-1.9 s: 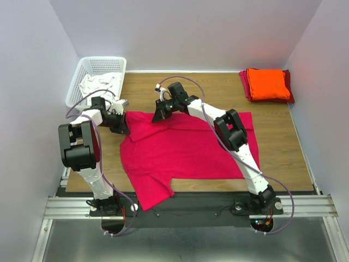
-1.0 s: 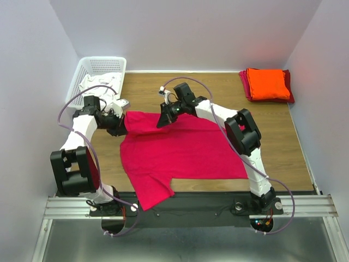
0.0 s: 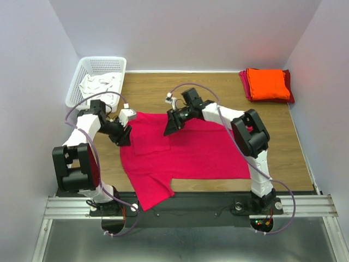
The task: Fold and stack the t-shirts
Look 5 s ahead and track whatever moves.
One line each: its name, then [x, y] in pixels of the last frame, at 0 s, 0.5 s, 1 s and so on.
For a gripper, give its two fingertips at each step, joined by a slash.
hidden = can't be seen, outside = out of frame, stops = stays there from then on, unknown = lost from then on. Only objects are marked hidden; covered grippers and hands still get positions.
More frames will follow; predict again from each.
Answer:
pink-red t-shirt: [184, 151] [184, 151] [185, 148] [185, 143] [185, 140] [185, 140] [185, 140] [185, 140] [185, 139] [185, 139] [186, 135]
robot's left gripper: [126, 139]/[131, 144] [134, 118]/[140, 121] [132, 117]/[137, 119] [132, 108]/[139, 112] [129, 126]/[135, 134] [129, 143]/[134, 151] [131, 149]/[136, 157] [135, 160]/[137, 169] [137, 165]/[137, 166] [132, 163]/[132, 163] [131, 149]/[131, 149]
robot's right gripper: [164, 134]/[166, 133] [221, 110]/[224, 110] [230, 114]/[233, 113] [228, 112]/[237, 109] [245, 152]/[250, 146] [252, 169]/[256, 163] [253, 166]/[254, 164] [254, 164]/[254, 164] [254, 164]/[254, 164] [256, 160]/[256, 160] [257, 150]/[257, 150]

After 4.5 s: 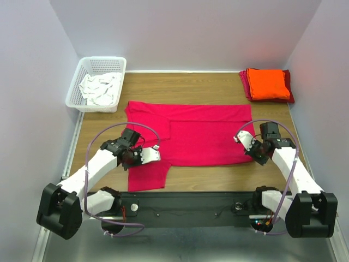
pink-red t-shirt: [185, 139] [186, 135] [187, 130] [187, 127] [187, 126] [187, 126] [187, 126] [188, 130] stops
robot's left gripper: [132, 163]/[132, 163] [131, 149]/[131, 149] [133, 131]/[133, 131] [134, 126]/[134, 126] [134, 123]/[134, 125] [116, 122]/[122, 128] [123, 140]/[125, 142] [123, 149]/[123, 149] [120, 145]/[124, 151] [127, 156]/[131, 162] [130, 157]/[133, 160]
robot's right gripper: [256, 160]/[256, 160] [257, 150]/[257, 150] [252, 134]/[252, 134] [250, 131]/[250, 131] [248, 130]/[250, 127] [254, 127]/[260, 124] [249, 141]/[251, 140] [254, 145]/[254, 145] [238, 128]/[243, 127] [181, 150]/[188, 147] [162, 159]/[169, 157]

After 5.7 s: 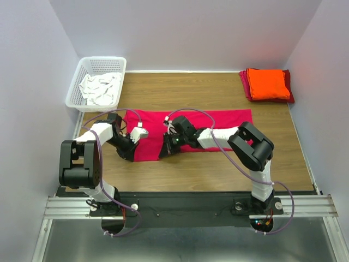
robot's left gripper: [133, 160]/[133, 160] [134, 139]/[134, 139] [137, 122]/[137, 122] [137, 133]/[137, 133] [137, 144]/[137, 144] [133, 139]/[137, 141] [138, 130]/[140, 131] [134, 127]/[137, 128] [144, 122]/[147, 124] [144, 136]/[144, 136] [152, 97]/[152, 98]
robot's right gripper: [159, 157]/[159, 157] [156, 132]/[156, 132] [159, 126]/[159, 126] [162, 126]/[162, 126] [166, 137]/[166, 137] [168, 136]/[170, 136] [161, 128]/[163, 128] [167, 130]/[170, 129] [215, 107]/[219, 106] [231, 132]/[234, 132] [206, 158]/[208, 157]

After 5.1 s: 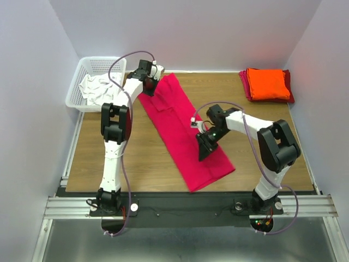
pink-red t-shirt: [185, 133] [182, 136] [179, 139] [179, 139] [179, 139] [181, 134] [184, 128] [185, 127] [187, 124] stops
robot's left gripper: [152, 95]/[153, 95] [153, 99]/[154, 100] [161, 106]/[162, 106] [163, 102]/[165, 103] [164, 102]/[167, 103] [165, 97]/[167, 97] [166, 92]/[170, 93] [165, 90]/[171, 91] [155, 75]/[162, 77] [147, 97]/[153, 105] [145, 112]/[151, 129]
robot's right gripper: [200, 160]/[201, 159] [203, 155]/[204, 154] [189, 173]/[191, 173] [189, 121]/[192, 120] [184, 105]/[188, 104] [190, 98]/[193, 99] [192, 93]/[195, 93] [194, 92]/[197, 92] [198, 90]/[202, 91] [199, 91]/[210, 88] [217, 127]/[226, 113]

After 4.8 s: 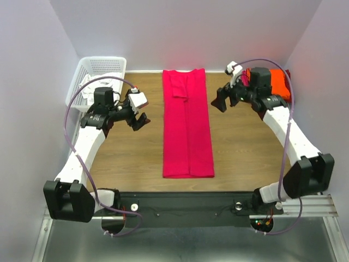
pink-red t-shirt: [187, 124] [187, 124] [187, 124] [187, 124] [187, 123] [187, 121] [187, 118] [186, 114] [186, 110] [183, 108] [183, 107]
robot's left gripper: [143, 105]/[150, 120] [157, 141]/[156, 157] [172, 169]/[168, 179] [170, 172]/[168, 180] [172, 173]/[172, 173] [172, 176]/[172, 176] [170, 155]/[170, 155] [168, 127]/[168, 127] [167, 111]/[167, 112] [166, 103]/[166, 104] [158, 96]/[161, 105]
robot's right gripper: [211, 103]/[223, 91] [219, 161]/[221, 146] [213, 182]/[210, 173] [209, 178]/[207, 173] [209, 173]/[209, 173] [208, 174]/[208, 174] [208, 160]/[208, 160] [206, 132]/[206, 132] [203, 116]/[203, 116] [202, 111]/[202, 108] [204, 104]/[207, 97]

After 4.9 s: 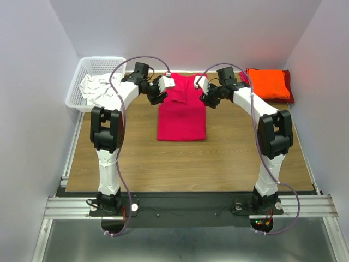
pink-red t-shirt: [183, 107] [183, 107] [183, 107] [184, 110] [190, 115] [191, 116] [191, 116] [191, 116] [190, 107] [191, 134] [194, 152]
robot's left gripper: [161, 93]/[163, 102] [156, 105]/[161, 113] [158, 94]/[166, 101] [161, 97]/[167, 100] [155, 111]/[160, 121] [167, 146]/[166, 157] [173, 147]/[171, 155] [173, 149]/[173, 149] [171, 126]/[171, 126] [169, 154]/[169, 154] [170, 155]/[170, 155]
robot's right gripper: [204, 105]/[206, 97] [201, 120]/[207, 117] [200, 130]/[205, 130] [206, 140]/[206, 140] [213, 146]/[215, 145] [217, 148]/[222, 139] [213, 155]/[214, 145] [211, 149]/[211, 149] [211, 132]/[211, 132] [217, 158]/[217, 158] [219, 158]/[219, 158]

